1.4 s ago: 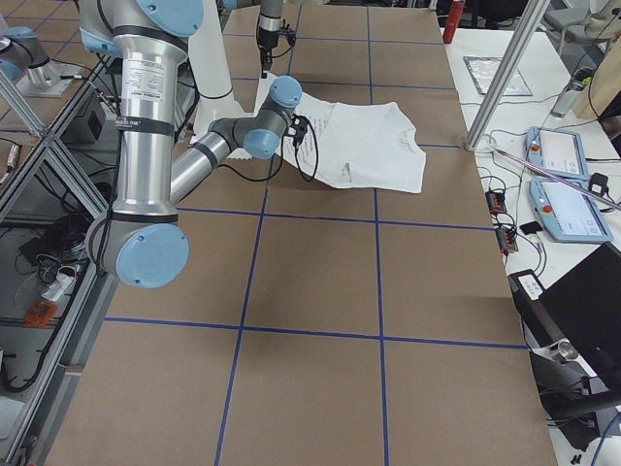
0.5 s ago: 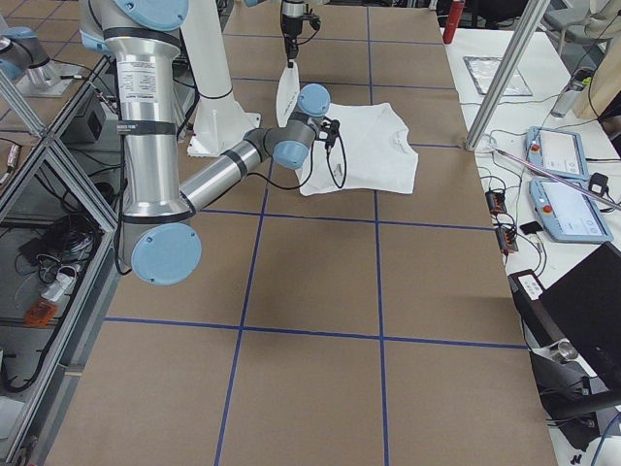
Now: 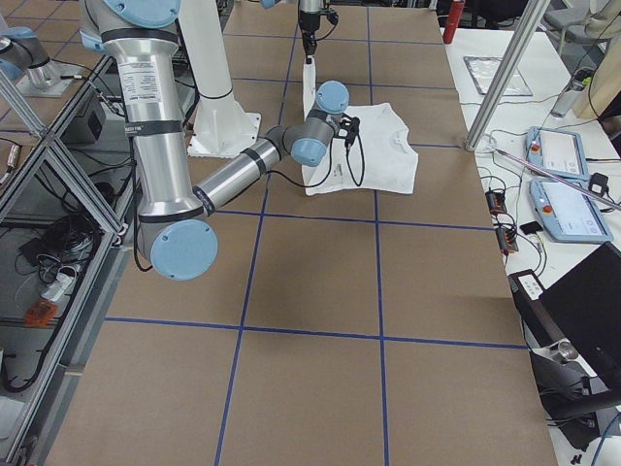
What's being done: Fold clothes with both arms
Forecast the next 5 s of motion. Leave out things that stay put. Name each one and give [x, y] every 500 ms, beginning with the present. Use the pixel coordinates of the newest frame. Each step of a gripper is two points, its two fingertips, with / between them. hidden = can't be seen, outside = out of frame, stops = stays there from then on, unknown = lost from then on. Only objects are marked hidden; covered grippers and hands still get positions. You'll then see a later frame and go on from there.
white shirt: [357, 146] [362, 144] [366, 143] [370, 142] [372, 143] stops
robot's left gripper: [322, 67]/[322, 68] [343, 72]/[343, 73] [364, 77]/[365, 78] [385, 84]/[385, 84] [389, 90]/[389, 91] [391, 90]/[391, 91] [391, 90]/[392, 91] [391, 89]/[393, 91] [390, 81]/[398, 90] stops
robot's right gripper: [337, 140]/[336, 141] [369, 142]/[369, 143] [388, 144]/[387, 144] [397, 150]/[397, 151] [398, 162]/[398, 163] [398, 166]/[397, 166] [394, 162]/[393, 163] [394, 162]/[392, 168] [395, 155]/[388, 175] [362, 160]/[357, 181] [349, 169]/[344, 189]

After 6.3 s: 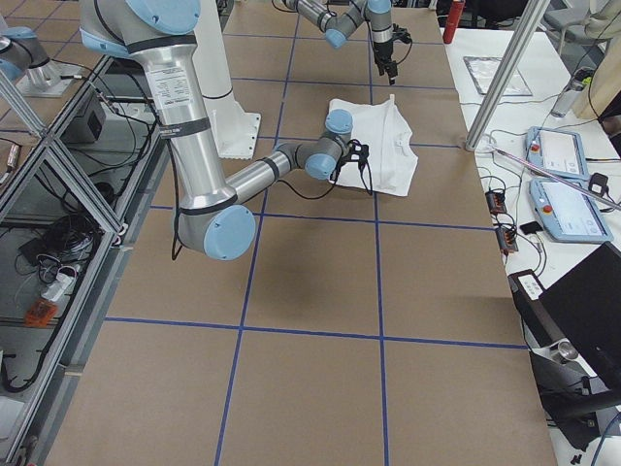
white shirt: [372, 147] [349, 160] [326, 172] [313, 177] [302, 179] [291, 181] stops
robot's left gripper: [383, 76]/[392, 85] [380, 72]/[389, 81] [378, 70]/[387, 78] [377, 68]/[386, 77] [367, 77]/[375, 85] [334, 98]/[342, 107] [307, 113]/[317, 123] [299, 120]/[309, 130] [298, 124]/[308, 134] stops
robot's right gripper: [336, 177]/[335, 177] [314, 181]/[314, 181] [269, 180]/[269, 180] [230, 171]/[230, 172] [249, 157]/[247, 175] [295, 143]/[291, 168] [306, 138]/[301, 164] stops

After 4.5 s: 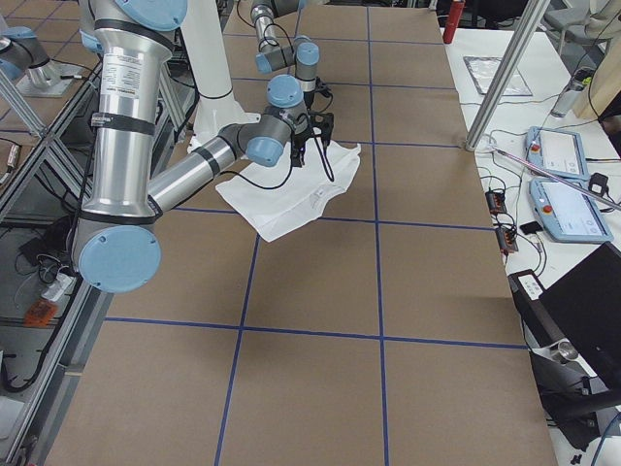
white shirt: [289, 182] [289, 182] [291, 180] [314, 164] [335, 152] [353, 143] [357, 142] stops
robot's left gripper: [299, 125]/[306, 133] [300, 126]/[307, 133] [309, 128]/[310, 128] [334, 116]/[335, 116] [366, 102]/[366, 102] [397, 106]/[398, 107] [408, 108]/[409, 108] [411, 96]/[418, 101] [394, 79]/[402, 85] [374, 65]/[380, 71] [368, 64]/[373, 70]
robot's right gripper: [307, 138]/[302, 163] [307, 138]/[302, 164] [307, 139]/[302, 164] [307, 141]/[303, 167] [308, 143]/[303, 168] [310, 144]/[305, 169] [311, 143]/[307, 168] [317, 140]/[313, 165] [322, 137]/[321, 160] [321, 125]/[323, 143] [310, 125]/[315, 139]

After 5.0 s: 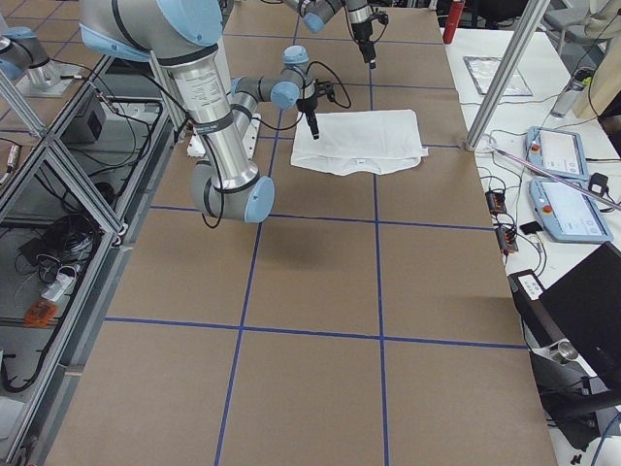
robot's left gripper: [367, 64]/[373, 70] [366, 65]/[371, 71] [366, 66]/[371, 72] [365, 67]/[370, 73] [365, 68]/[370, 74] [365, 67]/[370, 73] [364, 67]/[370, 73] [361, 71]/[366, 76] stops
robot's right gripper: [309, 125]/[314, 139] [302, 131]/[308, 144] [300, 136]/[305, 145] [302, 141]/[306, 146] [301, 138]/[306, 146] [301, 139]/[307, 148] [302, 144]/[309, 153] [302, 154]/[309, 163] [301, 160]/[309, 170] [319, 145]/[327, 156] [341, 144]/[349, 154]

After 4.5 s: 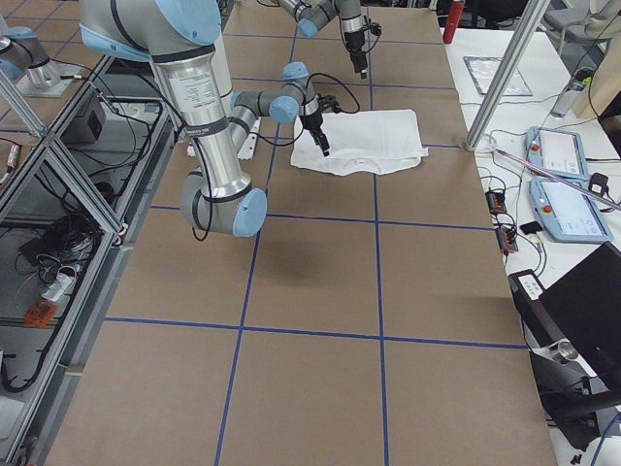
robot's left gripper: [359, 74]/[364, 80] [359, 75]/[365, 80] [359, 75]/[365, 81] [359, 75]/[365, 80] [359, 75]/[365, 81] [358, 75]/[364, 80] [339, 86]/[345, 91] [310, 103]/[317, 108] [300, 109]/[307, 116] stops
robot's right gripper: [319, 146]/[327, 156] [341, 144]/[349, 154] [344, 150]/[352, 159] [342, 154]/[350, 164] [343, 165]/[352, 175] [344, 166]/[354, 177] [335, 148]/[344, 164] [325, 137]/[333, 154] [324, 132]/[331, 151] stops

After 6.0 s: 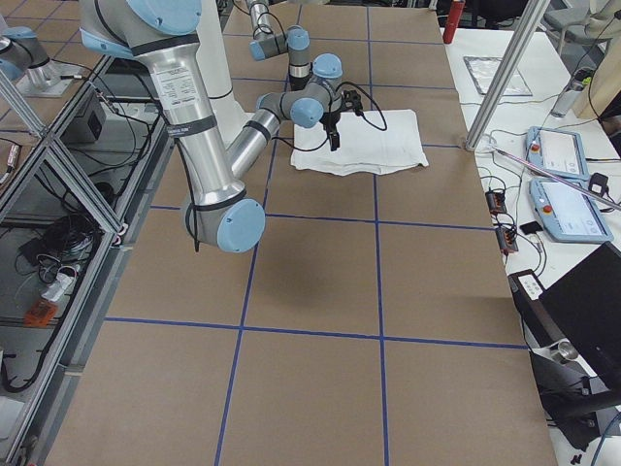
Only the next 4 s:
robot's left gripper: [300, 117]/[303, 120] [301, 112]/[301, 112] [298, 106]/[298, 107] stops
robot's right gripper: [327, 131]/[333, 150] [327, 129]/[333, 149] [321, 132]/[319, 151] [304, 136]/[294, 152] [300, 144]/[289, 158] [302, 148]/[290, 161] [299, 151]/[288, 164] stops

